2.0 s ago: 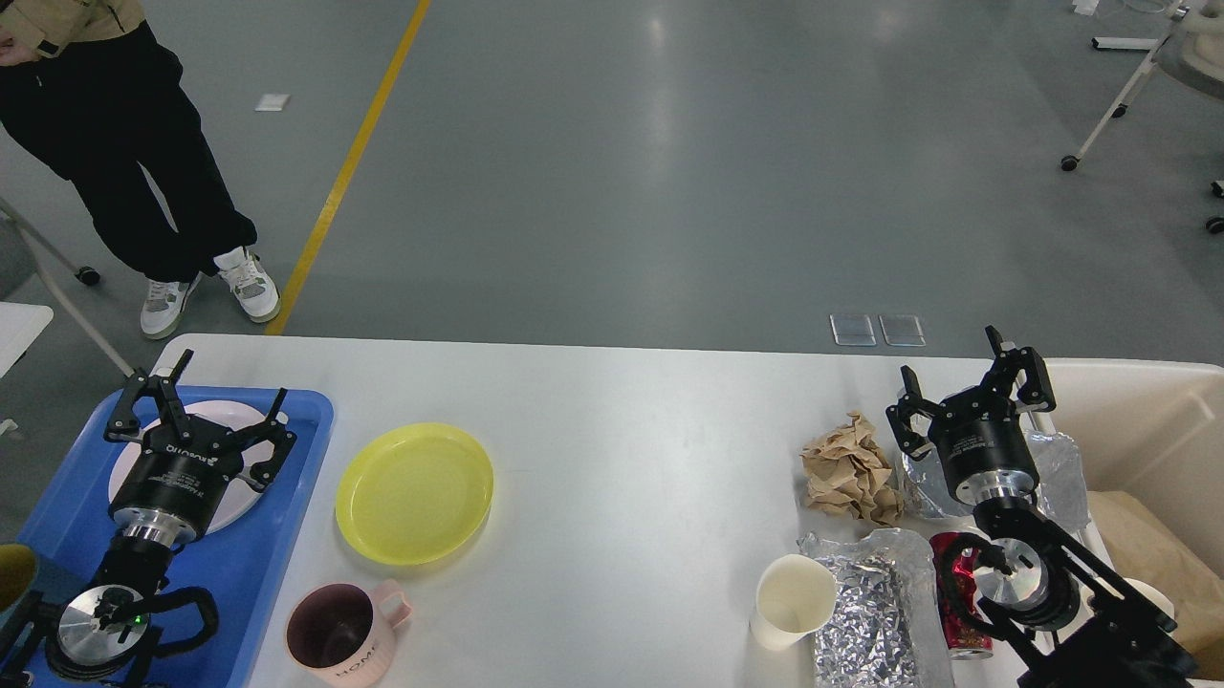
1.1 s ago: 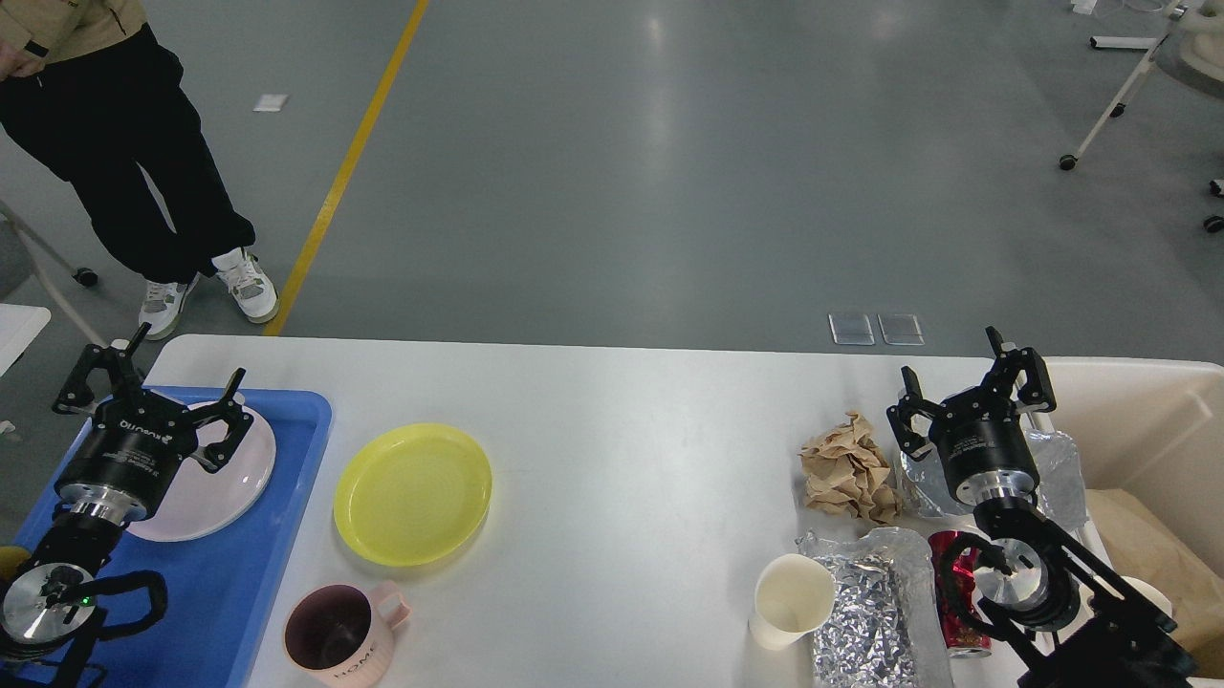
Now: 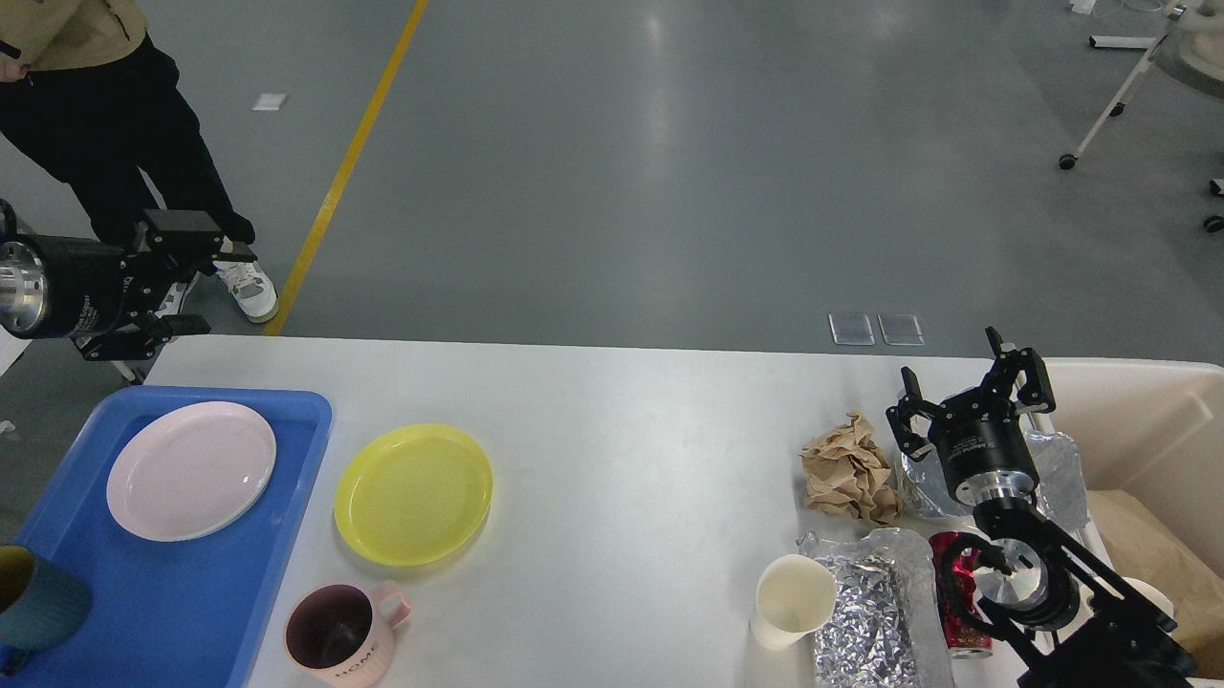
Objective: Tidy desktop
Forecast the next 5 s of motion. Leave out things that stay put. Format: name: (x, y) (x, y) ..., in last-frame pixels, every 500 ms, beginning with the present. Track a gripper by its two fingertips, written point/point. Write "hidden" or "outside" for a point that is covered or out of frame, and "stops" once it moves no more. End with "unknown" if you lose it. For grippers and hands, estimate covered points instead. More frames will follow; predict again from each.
pink HOME mug: (346, 633) (346, 633) (346, 633) (346, 633) (346, 633) (346, 633) (346, 633) (346, 633) (354, 634) (348, 629) (315, 581)
robot's left gripper: (255, 259)/(201, 317) (331, 329)/(227, 344) (339, 423)/(214, 437) (314, 471)/(197, 491) (263, 580)/(159, 600) (316, 609)/(225, 625) (360, 620)/(278, 629) (353, 625)/(299, 630) (338, 633)/(320, 635) (318, 636)/(313, 636) (286, 586)/(285, 586)

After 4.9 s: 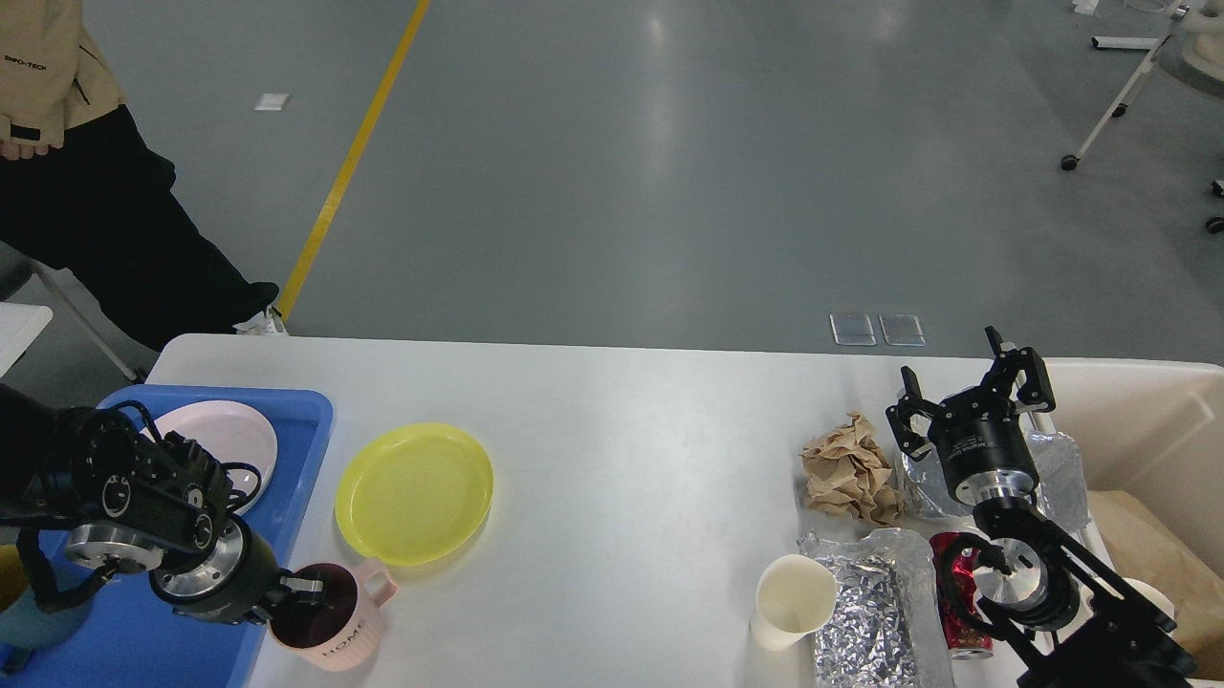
pink HOME mug: (329, 613) (272, 479) (217, 421) (148, 462) (119, 569) (118, 592) (124, 606) (128, 615) stops
robot's left gripper: (295, 615)/(294, 615) (235, 480)/(235, 480) (185, 407)/(184, 407) (93, 463)/(93, 463) (66, 591)/(65, 591) (81, 610)/(77, 612) (124, 581)/(32, 626) (90, 579)/outside (111, 414)/outside (366, 362)/(252, 375) (380, 386)/(275, 410)

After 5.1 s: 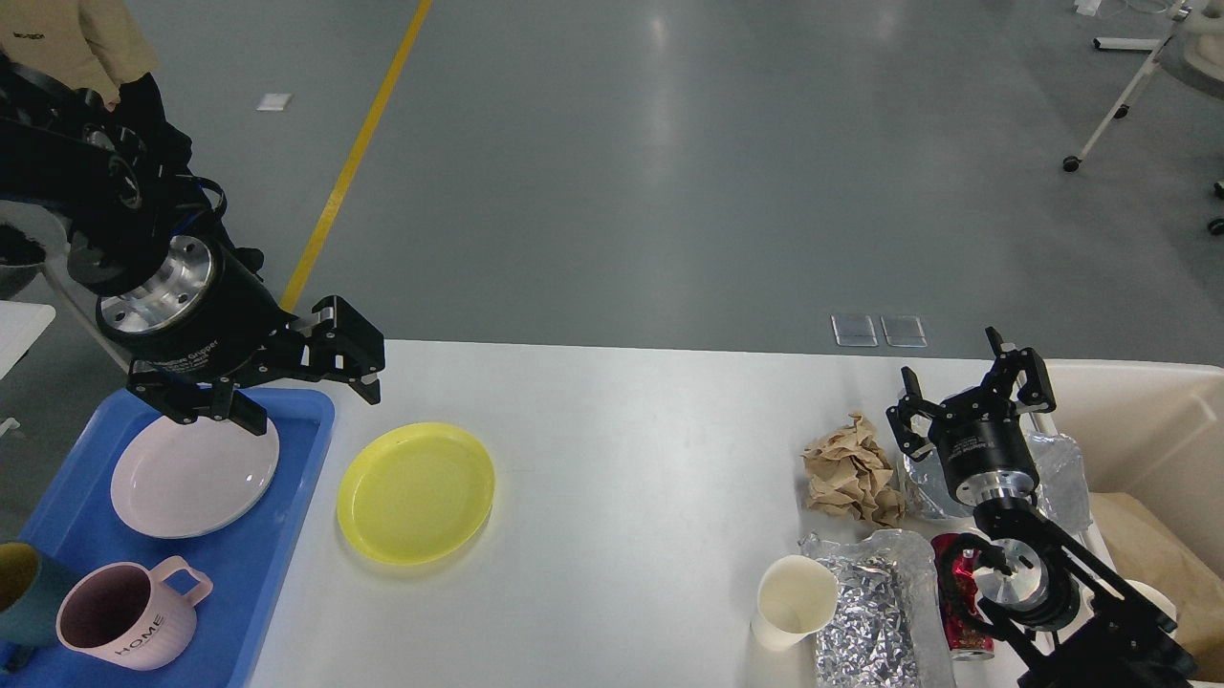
yellow plate: (415, 493) (415, 493) (415, 493) (415, 493) (415, 493) (415, 493) (415, 490) (416, 480) (400, 451) (370, 375) (221, 343)
robot's left gripper: (380, 391)/(278, 418) (404, 430)/(335, 475) (385, 503)/(337, 566) (373, 521)/(329, 583) (367, 535)/(344, 571) (364, 544)/(352, 564) (364, 551)/(364, 551) (372, 551)/(372, 551) (329, 502)/(329, 502) (285, 423)/(285, 423) (152, 400)/(152, 400)

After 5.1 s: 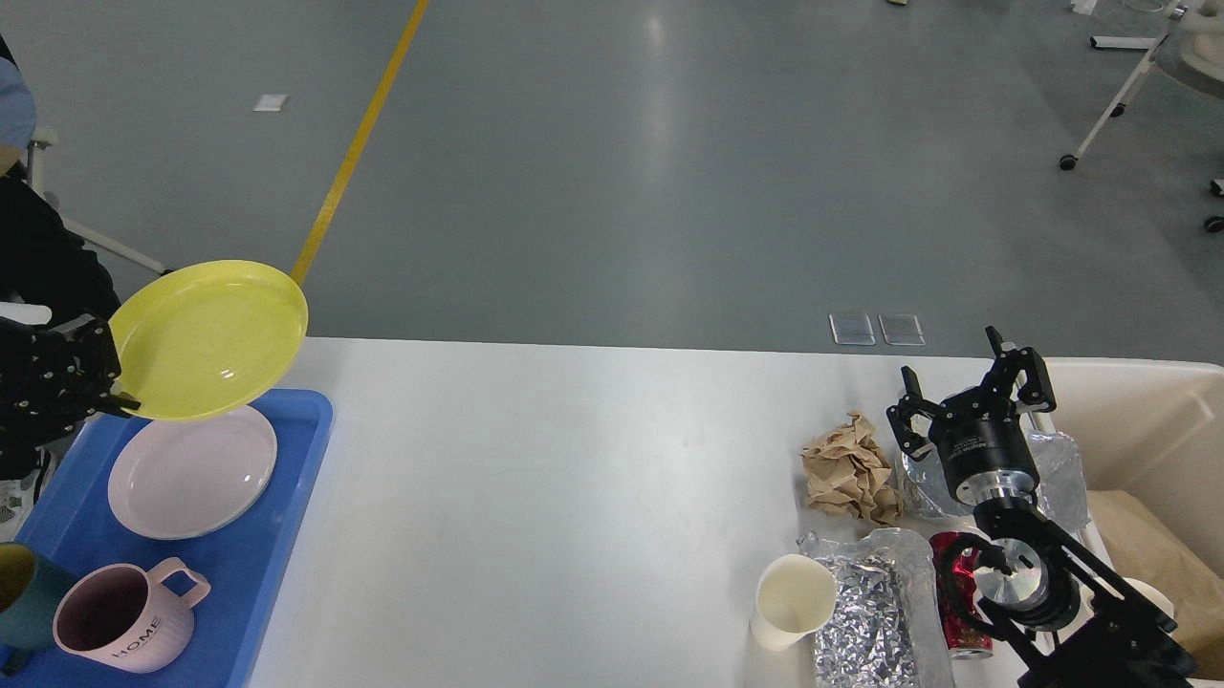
yellow plate: (205, 340) (147, 372) (161, 408) (162, 445) (173, 456) (193, 468) stops
robot's left gripper: (132, 403)/(132, 403) (73, 437)/(73, 437) (115, 474)/(115, 474) (95, 514)/(95, 514) (116, 474)/(67, 544) (94, 371)/(51, 444) (125, 100)/(171, 187) (298, 199)/(367, 246) (277, 276)/(350, 324) (268, 326)/(344, 367) (238, 330)/(318, 365)

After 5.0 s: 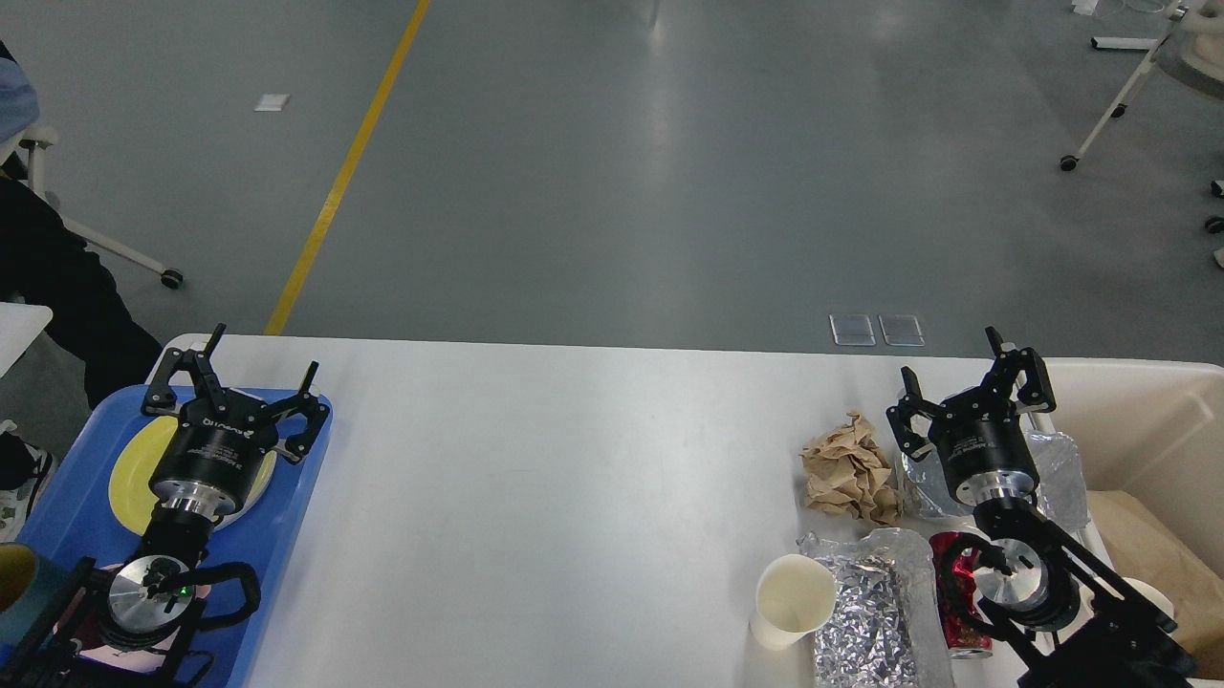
robot's left gripper: (232, 329)/(314, 364) (203, 322)/(293, 346) (218, 330)/(306, 354) (232, 344)/(320, 367) stops
robot's right gripper: (984, 326)/(909, 363) (984, 326)/(909, 363) (984, 327)/(909, 363) (984, 327)/(908, 363) (984, 326)/(908, 363) (984, 326)/(909, 363) (1041, 301)/(956, 331) (1093, 309)/(1005, 341) (1015, 327)/(938, 365) (1008, 275)/(928, 317) (939, 243)/(909, 312)

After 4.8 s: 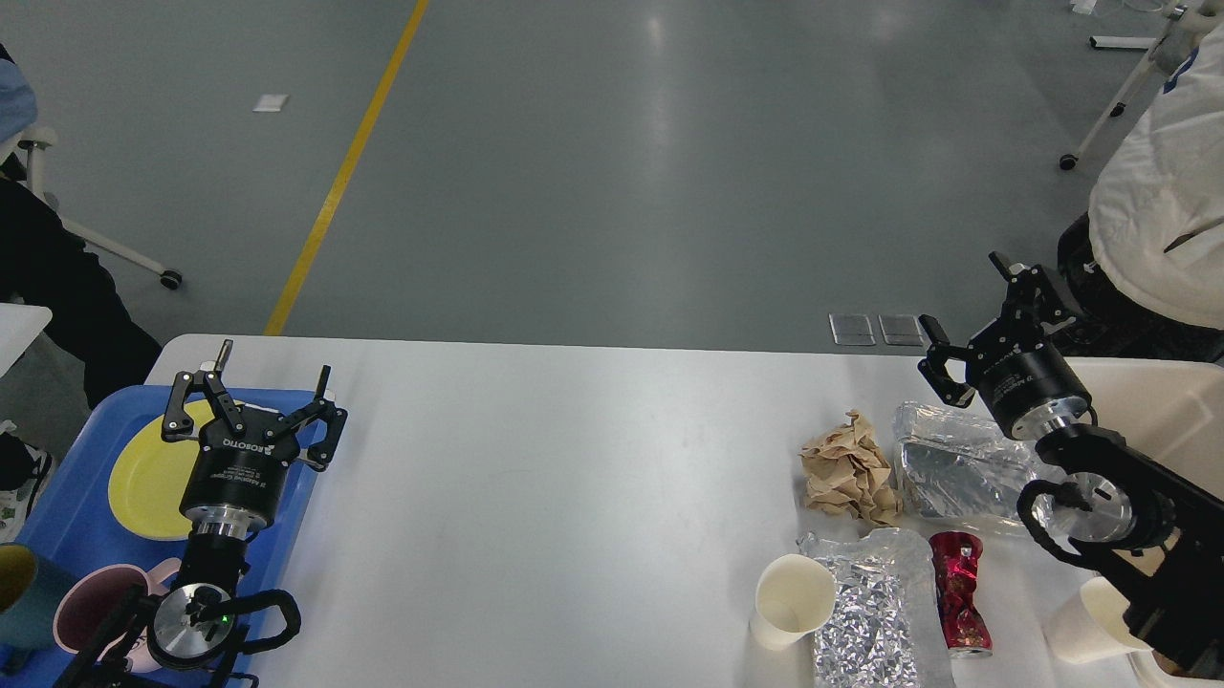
white paper cup: (792, 600) (792, 600) (792, 600) (792, 600) (792, 600) (792, 600) (792, 600) (785, 599) (803, 541) (840, 447) (939, 364)
robot's right gripper: (984, 253)/(923, 311) (887, 268)/(923, 322) (855, 339)/(944, 354) (912, 424)/(1031, 435) (848, 480)/(958, 505) (803, 569)/(896, 594) (788, 607)/(832, 620) (804, 625)/(804, 625) (785, 596)/(785, 596) (793, 463)/(793, 463) (969, 388)/(969, 388)

